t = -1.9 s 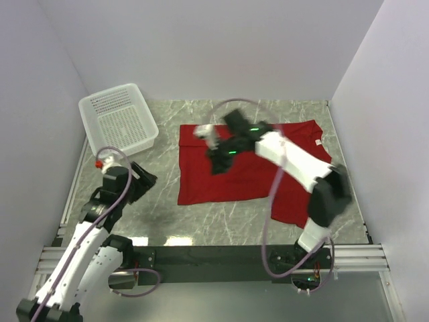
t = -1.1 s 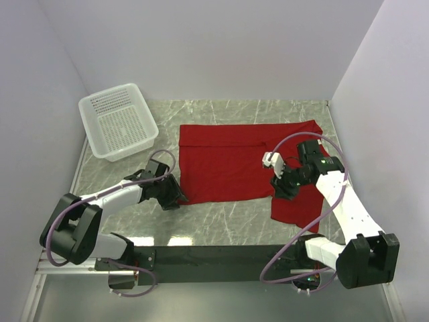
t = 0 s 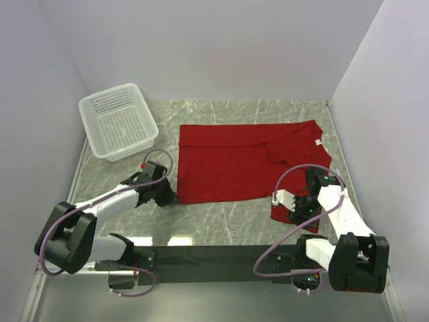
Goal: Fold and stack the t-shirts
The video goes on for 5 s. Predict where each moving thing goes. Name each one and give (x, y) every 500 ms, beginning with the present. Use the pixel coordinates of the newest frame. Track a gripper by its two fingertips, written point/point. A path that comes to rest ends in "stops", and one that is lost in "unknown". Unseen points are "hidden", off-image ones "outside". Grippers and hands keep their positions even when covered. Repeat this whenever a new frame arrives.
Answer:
red t-shirt: (257, 167) (257, 167) (256, 166) (254, 164) (254, 164) (254, 164) (254, 164) (254, 163) (253, 163) (253, 163) (253, 159)
robot's left gripper: (179, 200)/(179, 200) (178, 200)/(178, 200) (179, 200)/(179, 200) (180, 199)/(180, 199) (180, 200)/(180, 200) (181, 201)/(181, 201) (181, 201)/(181, 201) (181, 200)/(181, 200) (179, 200)/(179, 200) (180, 192)/(180, 192) (178, 182)/(178, 182)
robot's right gripper: (303, 227)/(304, 217) (296, 227)/(297, 218) (296, 217)/(296, 217) (279, 197)/(279, 196) (281, 195)/(284, 189) (285, 215)/(288, 208) (281, 212)/(283, 209) (290, 203)/(290, 203) (314, 199)/(314, 199) (322, 188)/(322, 188) (321, 172)/(321, 172)

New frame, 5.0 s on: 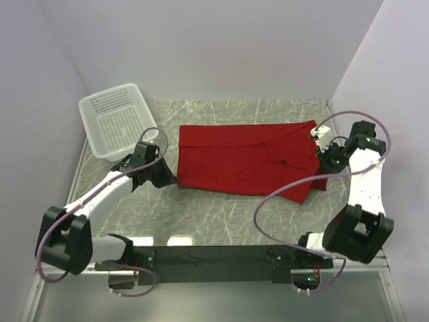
red t-shirt: (253, 159) (253, 153) (253, 150) (253, 150) stops
robot's left gripper: (178, 181)/(178, 181) (178, 165)/(178, 165) (180, 151)/(180, 151) (180, 149)/(180, 149) stops
robot's right gripper: (320, 171)/(320, 171) (320, 153)/(320, 153) (316, 144)/(316, 144) (308, 141)/(308, 141) (308, 136)/(308, 136) (304, 131)/(304, 131) (305, 124)/(305, 124) (301, 124)/(301, 124) (298, 119)/(298, 119) (295, 116)/(295, 116) (292, 118)/(298, 118)

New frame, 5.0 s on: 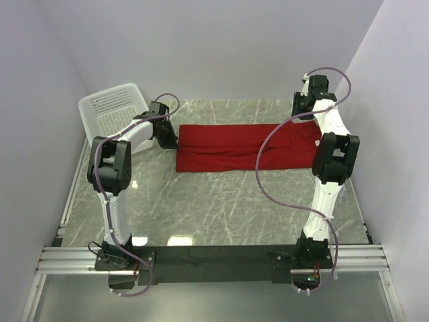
robot's left gripper: (178, 148)/(178, 148) (178, 146)/(180, 145) (170, 136)/(178, 133) (168, 166)/(176, 163) (171, 165)/(179, 162) (171, 170)/(179, 167) (171, 167)/(178, 164) (177, 165)/(180, 164) (178, 165)/(178, 165) (176, 168)/(176, 168) (175, 169)/(175, 169)
robot's right gripper: (292, 117)/(299, 118) (285, 122)/(293, 122) (301, 151)/(309, 150) (326, 161)/(333, 161) (324, 158)/(330, 159) (321, 158)/(326, 158) (320, 158)/(325, 158) (320, 159)/(324, 159) (321, 160)/(321, 160) (330, 163)/(330, 163) (328, 167)/(332, 167)

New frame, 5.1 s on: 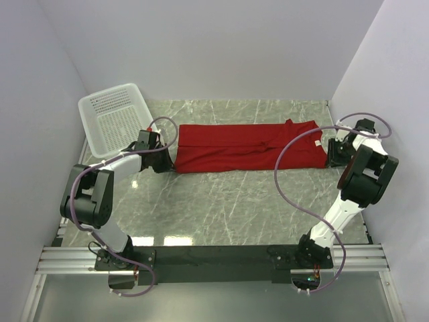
red t-shirt: (251, 147) (251, 147) (251, 147) (251, 147) (253, 150) (253, 156) (253, 160) stops
robot's left gripper: (176, 169)/(176, 169) (177, 168)/(177, 168) (177, 169)/(177, 169) (177, 169)/(177, 169) (175, 169)/(175, 169) (173, 177)/(173, 177) (169, 184)/(173, 182) (146, 166)/(165, 158) (135, 169)/(155, 160) stops
robot's right gripper: (325, 165)/(330, 166) (319, 158)/(324, 159) (320, 162)/(321, 162) (325, 160)/(325, 160) (332, 168)/(332, 168) (334, 174)/(334, 174) (332, 176)/(340, 176) (293, 151)/(299, 150) (290, 157)/(298, 159) (289, 161)/(291, 162) (280, 143)/(282, 144)

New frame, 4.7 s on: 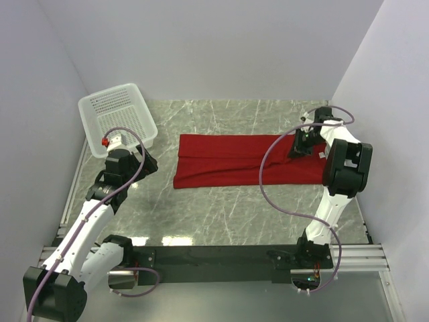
robot's left gripper: (135, 170)/(155, 161) (137, 172)/(157, 163) (152, 170)/(168, 164) (171, 158)/(184, 155) (180, 162)/(183, 162) (180, 158)/(180, 158) (177, 154)/(177, 154) (175, 147)/(182, 146) (200, 130)/(200, 130) (208, 139)/(208, 139) (204, 142)/(204, 142)
robot's right gripper: (287, 157)/(288, 157) (270, 136)/(275, 139) (279, 133)/(285, 133) (279, 157)/(284, 156) (285, 155)/(290, 154) (285, 156)/(291, 156) (286, 159)/(292, 159) (294, 156)/(300, 156) (301, 161)/(301, 161) (303, 171)/(303, 171) (303, 162)/(303, 162)

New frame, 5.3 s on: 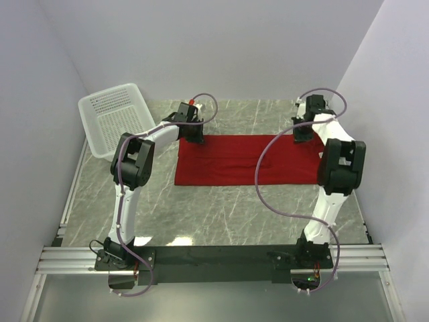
red t-shirt: (253, 160) (253, 160) (249, 160) (242, 161) (240, 162) (233, 169) (229, 173) (229, 173) (229, 173) (230, 174) (233, 176)
robot's left gripper: (203, 142)/(203, 142) (203, 142)/(203, 142) (198, 146)/(198, 146) (192, 154)/(192, 154) (190, 156)/(190, 156) (182, 170)/(182, 170) (170, 175)/(173, 173) (126, 159)/(148, 149) (122, 174)/(144, 163) (123, 174)/(144, 164) (131, 174)/(152, 165)
robot's right gripper: (295, 143)/(295, 143) (293, 146)/(293, 146) (289, 140)/(289, 140) (274, 130)/(274, 130) (255, 127)/(258, 125) (227, 184)/(227, 181) (205, 211)/(204, 207) (207, 212)/(207, 208) (206, 209)/(207, 206) (210, 209)/(210, 207) (230, 213)/(230, 212)

